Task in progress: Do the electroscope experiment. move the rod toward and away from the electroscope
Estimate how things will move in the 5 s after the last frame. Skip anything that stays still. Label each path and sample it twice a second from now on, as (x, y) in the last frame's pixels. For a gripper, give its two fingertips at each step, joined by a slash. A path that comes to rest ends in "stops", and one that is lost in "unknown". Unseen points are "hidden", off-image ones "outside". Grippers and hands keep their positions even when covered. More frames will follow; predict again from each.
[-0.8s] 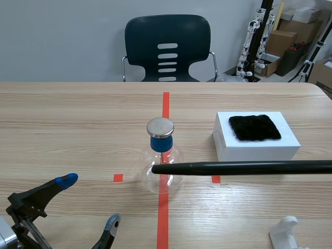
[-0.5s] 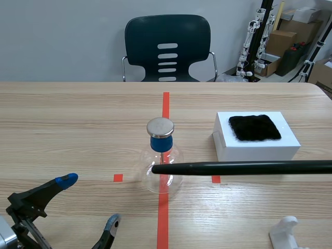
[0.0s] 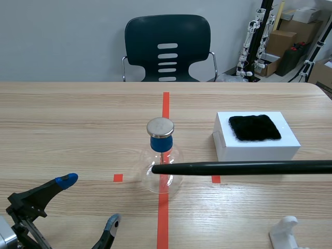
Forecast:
black rod: (250, 168) (252, 161) (260, 111) (252, 20) (248, 23) (243, 61) (241, 79) (242, 74) (253, 50) (278, 15) (291, 8)
robot's right gripper: outside outside outside outside outside (305, 48)/(307, 40) (290, 68)/(291, 62) (289, 70)/(290, 63) outside outside outside

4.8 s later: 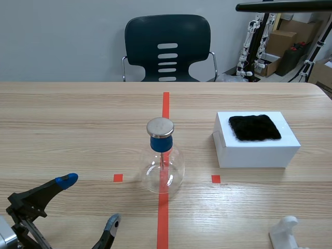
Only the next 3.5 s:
black rod: (290, 6) (291, 10) (292, 14) (293, 18) stops

